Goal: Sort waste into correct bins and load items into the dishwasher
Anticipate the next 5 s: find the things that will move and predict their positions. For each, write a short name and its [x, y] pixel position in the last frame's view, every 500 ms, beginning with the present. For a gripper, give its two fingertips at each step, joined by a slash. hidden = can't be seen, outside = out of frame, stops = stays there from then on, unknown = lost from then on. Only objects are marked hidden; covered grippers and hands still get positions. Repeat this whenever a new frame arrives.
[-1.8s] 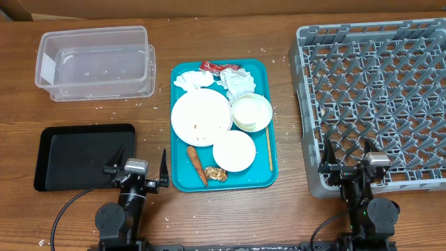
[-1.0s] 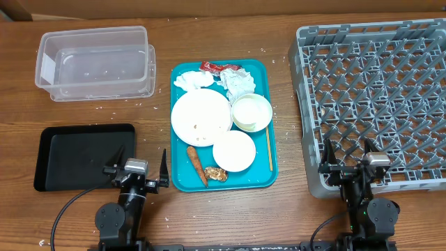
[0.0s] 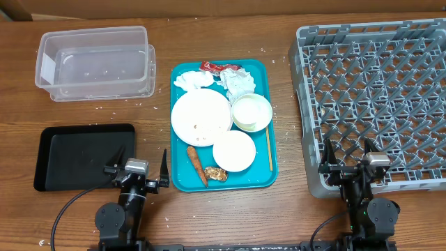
robot's left gripper: [125, 144]/[163, 150] [125, 144]/[163, 150] [150, 142]/[184, 158] [151, 126]/[184, 146] [177, 61]/[195, 73] [195, 49]/[230, 56] [187, 50]/[222, 56] [190, 69]/[218, 71] [187, 82]/[212, 81] [191, 84]/[203, 83] [195, 84]/[195, 84]

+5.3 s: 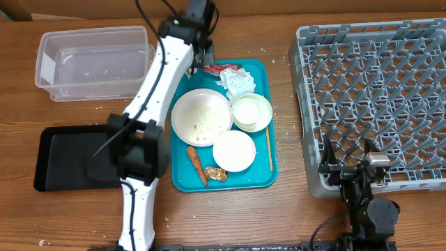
small crumpled white napkin: [190, 68] hidden [107, 75] stops
large crumpled white napkin: [237, 83] [237, 83] [237, 83] [237, 83] [237, 83] [235, 85] [194, 73] [128, 52] [100, 66] [100, 70] [100, 70]
robot's left gripper: [193, 59]/[193, 59] [121, 40]/[123, 39] [122, 55]/[148, 47] [215, 54]/[242, 54] [224, 76]/[240, 74] [233, 86]/[233, 86] [228, 76]/[228, 76] [133, 27]/[133, 27] [83, 59]/[111, 40] [182, 52]/[211, 48] [191, 72]/[215, 59]

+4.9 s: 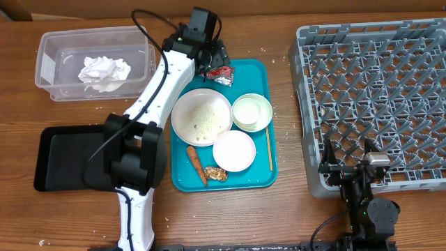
red foil wrapper: [215, 74] [215, 74] [215, 74] [218, 77] [212, 64] [105, 34] [100, 64] stops
robot's left gripper: [194, 69]/[218, 57] [192, 72]/[213, 57] [196, 78]/[214, 65] [204, 75]/[206, 74] [197, 50]/[198, 50] [75, 29]/[77, 27] [85, 64]/[113, 43] [173, 80]/[204, 76] [200, 90]/[232, 91] [213, 93]/[239, 93] [230, 106]/[246, 106]

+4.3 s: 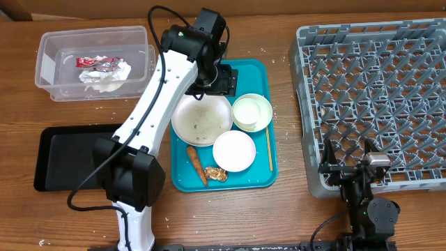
white cup: [248, 112] [250, 111] [251, 111] [253, 106] [243, 74] [215, 35] [214, 42] [220, 43] [226, 45] [232, 44] [238, 43]
robot's left gripper: [206, 91]/[234, 92] [226, 104]/[243, 104] [235, 113]/[249, 113] [241, 108]/[241, 108] [244, 74]/[244, 74] [196, 39]/[196, 39] [205, 52]/[205, 52] [216, 55]/[216, 55] [217, 55]/[217, 55] [219, 54]/[219, 54] [227, 50]/[227, 50]
robot's right gripper: [328, 140]/[365, 140] [328, 140]/[365, 140] [328, 140]/[365, 140] [328, 140]/[365, 140] [328, 140]/[365, 140] [329, 139]/[367, 139] [333, 151]/[369, 132] [338, 66]/[380, 57] [283, 23]/[285, 34] [263, 32]/[260, 62] [244, 30]/[244, 63]

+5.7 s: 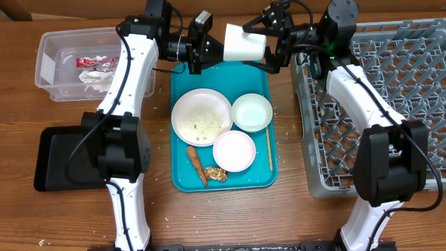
white cup: [245, 43] [243, 41] [259, 32] [323, 9] [421, 18] [440, 50] hidden [432, 85] [432, 85] [435, 90] [437, 95]
robot's left gripper: [234, 53]/[234, 53] [233, 52]/[233, 52] [232, 52]/[232, 49] [218, 53]/[219, 50] [217, 55]/[218, 52] [215, 56]/[217, 53] [213, 58]/[215, 54] stops
robot's right gripper: [244, 31]/[242, 58] [243, 36]/[242, 54] [255, 28]/[252, 44] [336, 1]/[328, 17] [440, 6]/[427, 20] outside outside [445, 63]/outside [436, 49]/[436, 49] [438, 76]/[439, 77] outside

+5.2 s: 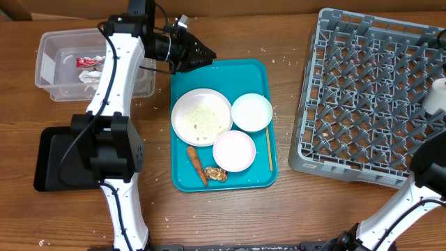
white cup: [438, 97] [438, 98] [438, 98] [438, 98] [438, 98] [437, 96] [434, 89] [432, 82] stops
robot's left gripper: [213, 60]/[215, 55] [212, 60]/[215, 55] [211, 63]/[217, 52] [200, 74]/[218, 51] [199, 74]/[217, 52] [199, 74]/[217, 52] [199, 74]/[217, 52] [199, 75]/[217, 52] [199, 75]/[217, 53] [193, 68]/[209, 45] [143, 64]/[158, 40]
robot's right gripper: outside outside [335, 28]/[364, 47] [297, 58]/[328, 68] [304, 71]/[313, 73] [307, 73]/[311, 73] [301, 84]/[305, 83] [284, 83]/[308, 77] [282, 78]/[313, 75] [280, 88]/[301, 92] [227, 90]/[256, 90]

